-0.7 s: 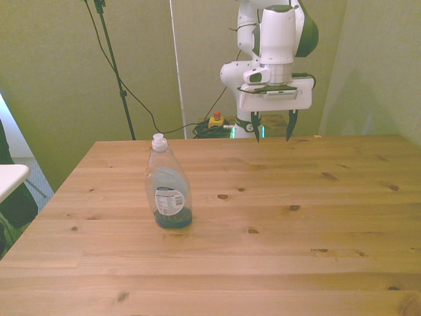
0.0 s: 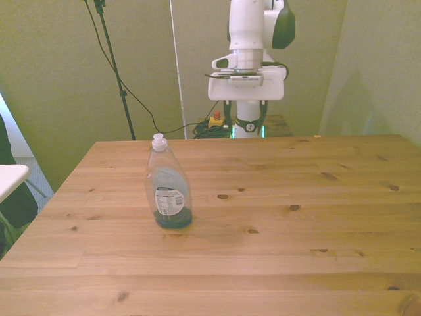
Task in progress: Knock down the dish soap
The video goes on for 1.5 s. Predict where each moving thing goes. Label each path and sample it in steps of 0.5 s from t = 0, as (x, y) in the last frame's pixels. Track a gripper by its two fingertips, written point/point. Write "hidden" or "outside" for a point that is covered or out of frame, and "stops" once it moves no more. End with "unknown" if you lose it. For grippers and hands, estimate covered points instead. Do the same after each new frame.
robot gripper: (231, 134)/(258, 134) (195, 136)/(211, 138) (170, 153)/(176, 154) (157, 171)/(160, 171)

